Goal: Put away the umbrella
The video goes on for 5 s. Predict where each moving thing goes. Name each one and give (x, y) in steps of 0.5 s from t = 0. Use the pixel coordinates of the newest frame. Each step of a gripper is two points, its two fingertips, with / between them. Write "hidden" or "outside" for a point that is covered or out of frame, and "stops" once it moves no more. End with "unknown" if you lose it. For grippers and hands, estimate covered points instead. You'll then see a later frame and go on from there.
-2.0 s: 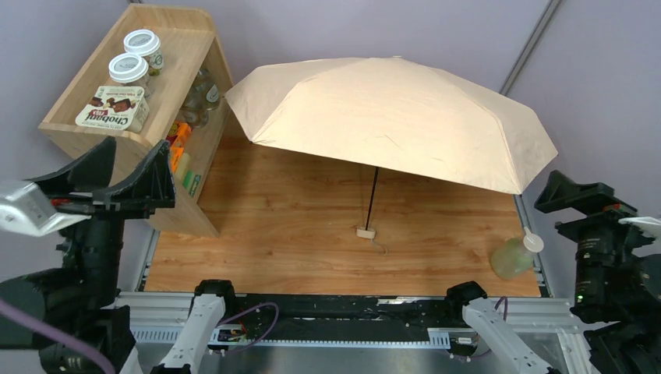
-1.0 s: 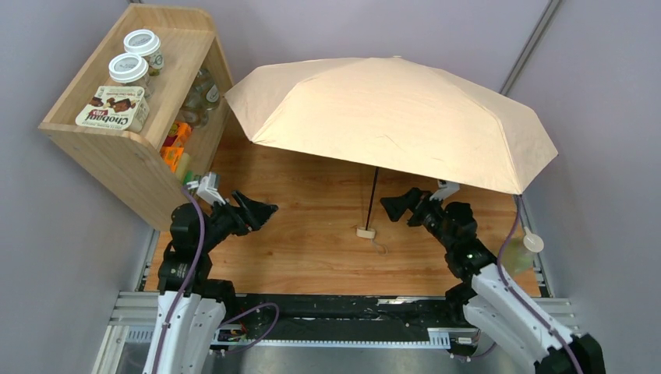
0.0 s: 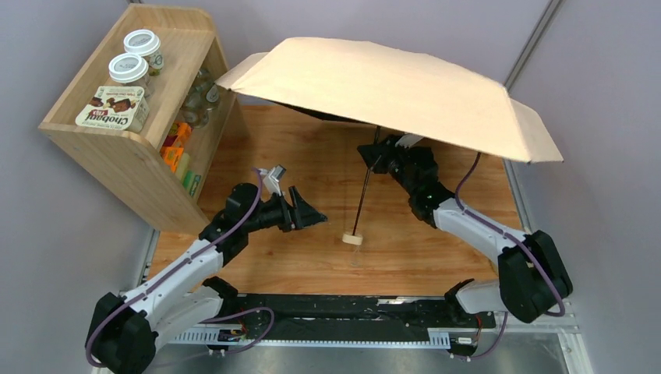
beige umbrella with black lining: (390, 105) (389, 95) (390, 93) (411, 109) (404, 112) (405, 113) (414, 107) (374, 83) (376, 79) (384, 85) (388, 85)
robot's left gripper: (315, 220)/(327, 218) (363, 205)/(367, 210) (377, 218)/(377, 218) (373, 213)/(373, 213) (358, 218)/(374, 226) (371, 228)/(372, 228) (377, 225)/(378, 226) (374, 200)/(374, 200) (378, 202)/(378, 202) stops
robot's right gripper: (359, 147)/(360, 147) (358, 153)/(358, 152) (358, 160)/(358, 160) (363, 147)/(375, 149) (364, 152)/(364, 152) (377, 117)/(379, 122) (387, 89)/(386, 97) (374, 111)/(381, 125) (377, 95)/(377, 110) (382, 66)/(376, 78) (379, 61)/(376, 66)

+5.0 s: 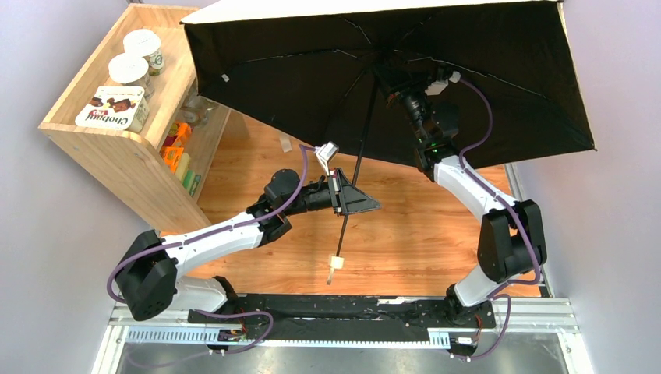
beige umbrella with black lining: (388, 85) (397, 91) (412, 106) (399, 115) (402, 89) (390, 108) (381, 114) (373, 137) (377, 141) (376, 144) (348, 194)
robot's left gripper: (382, 205)/(382, 205) (378, 207)/(378, 207) (373, 224)/(373, 224) (356, 214)/(361, 213) (367, 223)/(367, 223) (368, 189)/(368, 189) (354, 207)/(362, 205) (363, 194)/(363, 194) (343, 204)/(349, 203) (294, 205)/(303, 217) (298, 180)/(318, 180)
robot's right gripper: (379, 61)/(376, 66) (375, 75)/(374, 77) (399, 85)/(399, 87) (378, 90)/(378, 92) (380, 62)/(381, 64) (358, 133)/(360, 135) (366, 114)/(367, 116) (355, 140)/(356, 142) (366, 151)/(368, 152) (370, 163)/(373, 160) (361, 190)/(363, 186)

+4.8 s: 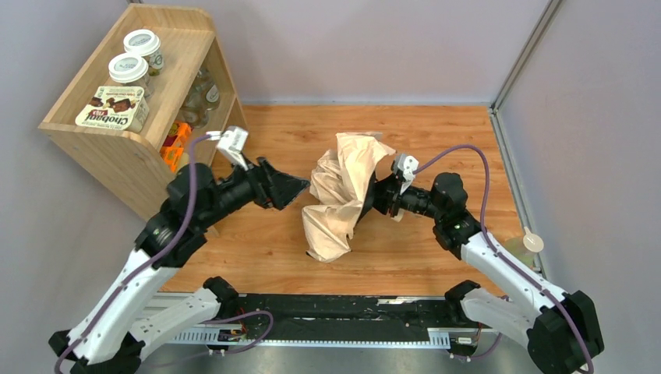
beige umbrella with black lining: (347, 194) (349, 194) (345, 196) (326, 176) (312, 162) (310, 161) (317, 168) (318, 172) (324, 181) (332, 199) (330, 206)
robot's left gripper: (290, 174)/(309, 179) (314, 182)/(327, 175) (330, 170)/(339, 165) (325, 163)/(325, 163) (300, 139)/(300, 139) (298, 139)/(298, 139) (308, 149)/(308, 149) (314, 154)/(314, 154) (317, 165)/(317, 165) (324, 183)/(324, 183) (323, 188)/(323, 188)
robot's right gripper: (359, 193)/(362, 188) (360, 193)/(362, 188) (356, 197)/(358, 193) (356, 210)/(374, 196) (353, 211)/(365, 208) (349, 202)/(349, 202) (376, 230)/(376, 230) (377, 249)/(377, 249) (385, 248)/(391, 237) (347, 217)/(354, 210) (347, 205)/(367, 192)

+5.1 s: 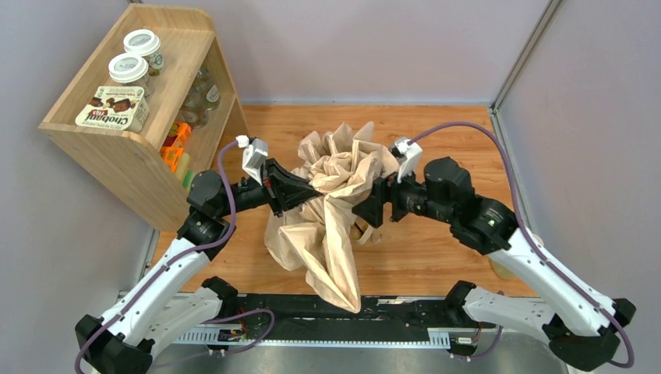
beige umbrella with black lining: (329, 207) (332, 219) (322, 220) (312, 180) (315, 179) (318, 179) (329, 178) (333, 172) (337, 162) (334, 165) (340, 170)
robot's left gripper: (323, 188)/(323, 188) (332, 192)/(332, 192) (327, 206)/(327, 206) (304, 142)/(304, 142) (307, 140)/(307, 140) (310, 153)/(310, 153) (312, 158)/(312, 158) (311, 152)/(311, 152) (310, 145)/(310, 145) (305, 144)/(305, 144) (320, 150)/(320, 150)
robot's right gripper: (354, 208)/(374, 194) (362, 212)/(382, 194) (366, 222)/(386, 196) (358, 238)/(374, 225) (337, 224)/(353, 213) (325, 200)/(342, 194) (340, 171)/(340, 171) (338, 202)/(368, 192) (329, 220)/(357, 211) (346, 216)/(346, 216) (343, 226)/(344, 215)

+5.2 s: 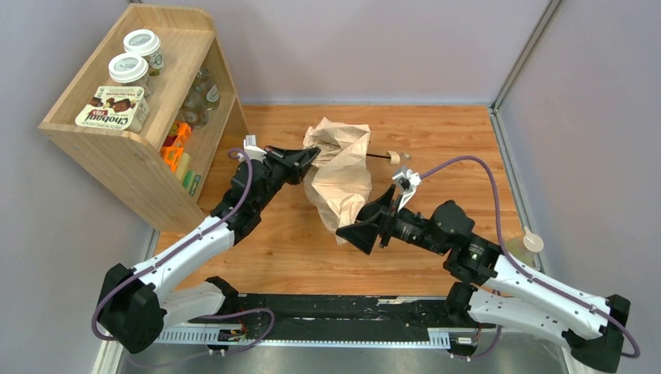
beige umbrella with black lining: (342, 173) (343, 173) (352, 178) (356, 187) (337, 200) (322, 211) (318, 218) (307, 226) (303, 221) (294, 216) (302, 230)
robot's left gripper: (318, 149)/(318, 149) (319, 149)/(319, 149) (329, 145)/(329, 145) (343, 159)/(343, 159) (329, 172)/(329, 172) (325, 185)/(325, 185) (330, 194)/(330, 194) (332, 206)/(332, 206) (331, 202)/(331, 202) (334, 196)/(334, 196) (338, 200)/(338, 200)
robot's right gripper: (337, 231)/(347, 213) (330, 241)/(351, 227) (333, 244)/(333, 244) (350, 257)/(363, 242) (387, 223)/(411, 202) (343, 211)/(366, 186) (331, 207)/(350, 180) (318, 223)/(325, 195) (326, 219)/(335, 195) (316, 215)/(318, 194) (321, 218)/(319, 212)

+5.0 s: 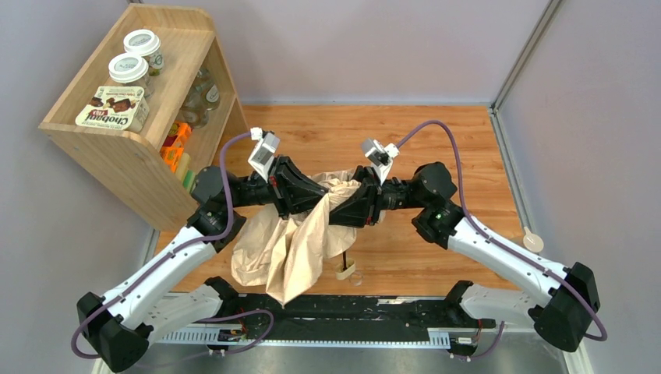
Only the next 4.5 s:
beige umbrella with black lining: (302, 229) (338, 215) (376, 196) (384, 203) (381, 208) (385, 171) (394, 138) (402, 130) (388, 152) (358, 201)
robot's left gripper: (338, 199)/(338, 199) (309, 163)/(318, 176) (304, 177)/(318, 187) (325, 212)/(325, 212) (324, 216)/(326, 218) (276, 191)/(293, 197) (272, 189)/(293, 196) (281, 198)/(299, 204) (275, 217)/(292, 219) (273, 234)/(285, 232)
robot's right gripper: (320, 218)/(319, 213) (349, 211)/(352, 205) (380, 181)/(388, 177) (378, 195)/(384, 190) (372, 214)/(373, 210) (381, 155)/(387, 152) (413, 124)/(422, 121) (423, 100)/(430, 94) (350, 217)/(350, 210) (340, 237)/(341, 230)

